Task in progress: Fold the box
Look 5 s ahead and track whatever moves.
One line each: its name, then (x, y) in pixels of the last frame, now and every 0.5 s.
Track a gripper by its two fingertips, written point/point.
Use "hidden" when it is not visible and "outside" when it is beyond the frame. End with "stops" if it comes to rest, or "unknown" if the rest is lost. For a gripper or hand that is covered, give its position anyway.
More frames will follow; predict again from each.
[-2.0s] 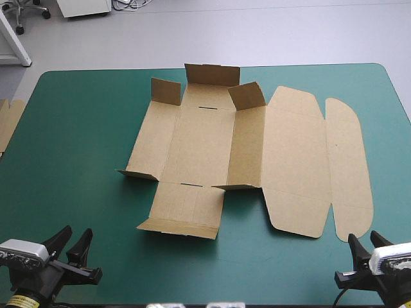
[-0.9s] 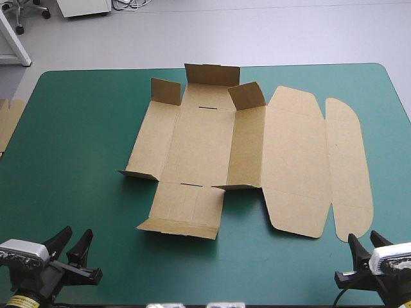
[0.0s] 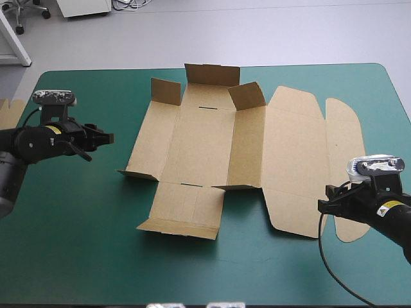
brown cardboard box: (252, 153) (252, 153) (252, 153) (255, 152) (262, 152) (262, 152) (262, 152) (263, 152) (264, 152) (263, 160) (249, 183)
left gripper: (73, 119)/(94, 126) (102, 135)/(112, 136) (121, 148)/(131, 141) (141, 150)/(151, 144) (154, 146)/(163, 140) (159, 149)/(168, 143) (163, 150)/(171, 143) (165, 148)/(171, 143) (166, 145)/(170, 142) (167, 145)/(169, 143) (161, 138)/(163, 137)
right gripper: (328, 187)/(348, 184) (324, 186)/(344, 184) (322, 190)/(342, 186) (321, 190)/(342, 187) (321, 190)/(342, 187) (321, 190)/(342, 187) (321, 191)/(342, 187) (321, 192)/(342, 189) (322, 194)/(342, 190) (326, 193)/(345, 191) (336, 189)/(353, 188)

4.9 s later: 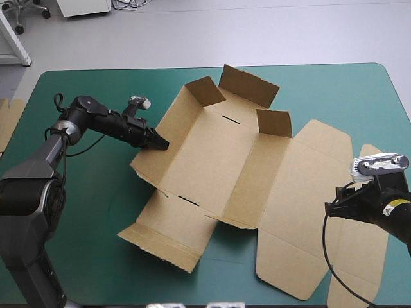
brown cardboard box: (258, 188) (223, 168) (212, 190) (207, 197) (202, 204) (200, 208) (200, 211) stops
left gripper: (166, 148)/(169, 146) (146, 108)/(146, 110) (155, 123)/(153, 126) (165, 125)/(164, 129) (175, 126)/(175, 130) (180, 131)/(180, 135) (181, 139)/(181, 143) (182, 146)/(182, 151) (181, 146)/(181, 151) (178, 145)/(178, 149) (177, 144)/(177, 148)
right gripper: (337, 189)/(353, 188) (333, 189)/(351, 189) (333, 189)/(351, 189) (335, 186)/(353, 186) (336, 182)/(354, 183) (337, 165)/(352, 162) (338, 139)/(346, 126) (338, 113)/(341, 91) (324, 109)/(326, 88) (305, 110)/(308, 93) (290, 112)/(293, 97)

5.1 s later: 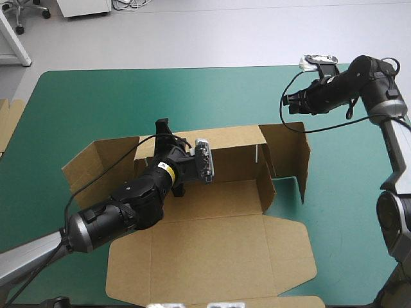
brown cardboard box: (198, 213) (197, 213) (194, 212) (191, 210) (189, 208) (190, 207) (192, 205) stops
left gripper: (177, 144)/(177, 148) (177, 142)/(177, 146) (177, 137)/(177, 142) (176, 133)/(176, 137) (175, 128)/(175, 133) (174, 126)/(174, 131) stops
right gripper: (290, 112)/(293, 97) (284, 123)/(286, 114) (280, 130)/(281, 127) (275, 136)/(276, 133) (269, 141)/(270, 138) (262, 141)/(262, 138) (256, 143)/(256, 140) (267, 145)/(267, 141) (306, 110)/(306, 105) (297, 96)/(297, 92) (283, 101)/(283, 97)

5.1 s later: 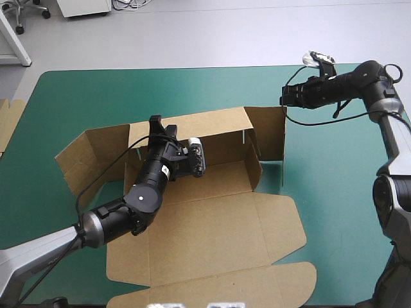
left gripper: (172, 126)/(172, 130) (172, 126)/(172, 130) (172, 126)/(172, 130) (172, 126)/(172, 130) (172, 126)/(172, 130) (172, 126)/(172, 130) (173, 126)/(173, 130) (174, 126)/(174, 130) (175, 124)/(175, 133) (177, 122)/(177, 138) (173, 113)/(175, 131)
right gripper: (280, 103)/(281, 99) (270, 127)/(271, 123) (261, 149)/(261, 145) (259, 153)/(259, 150) (249, 155)/(248, 151) (248, 144)/(248, 141) (246, 141)/(246, 137) (241, 140)/(240, 136) (240, 136)/(241, 133) (244, 132)/(245, 129) (246, 130)/(248, 128)

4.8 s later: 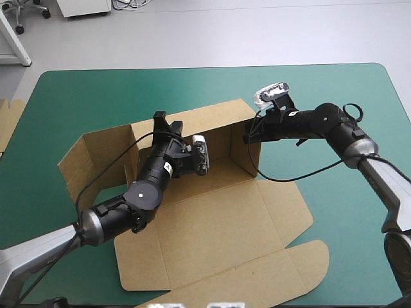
brown cardboard box: (198, 201) (201, 202) (203, 204) (205, 205) (205, 206) (207, 206) (224, 204) (237, 202) (245, 202) (244, 202) (243, 198)
left gripper: (178, 121)/(178, 140) (167, 104)/(172, 121) (156, 87)/(165, 103) (144, 71)/(158, 85) (77, 101)/(93, 111) (15, 131)/(32, 136) (21, 140)/(39, 143) (25, 145)/(43, 147) (28, 149)/(45, 150) (29, 151)/(46, 152) (30, 152)/(47, 154)
right gripper: (245, 130)/(248, 127) (246, 131)/(249, 128) (247, 132)/(250, 130) (249, 133)/(252, 131) (250, 133)/(253, 131) (251, 133)/(254, 131) (264, 130)/(267, 128) (277, 126)/(280, 125) (285, 123)/(289, 122) (282, 123)/(287, 122) (281, 115)/(291, 114)

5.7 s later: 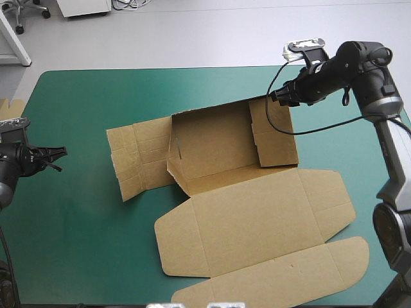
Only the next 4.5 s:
left gripper: (30, 154)/(48, 155) (30, 154)/(48, 155) (30, 154)/(48, 155) (35, 154)/(52, 155) (41, 153)/(59, 154) (46, 152)/(64, 153) stops
right gripper: (281, 105)/(297, 104) (288, 151)/(304, 150) (275, 154)/(294, 154) (280, 146)/(291, 146) (286, 141)/(292, 140) (290, 135)/(295, 134) (287, 125)/(296, 125) (284, 116)/(298, 117) (281, 122)/(294, 123) (276, 132)/(288, 133)

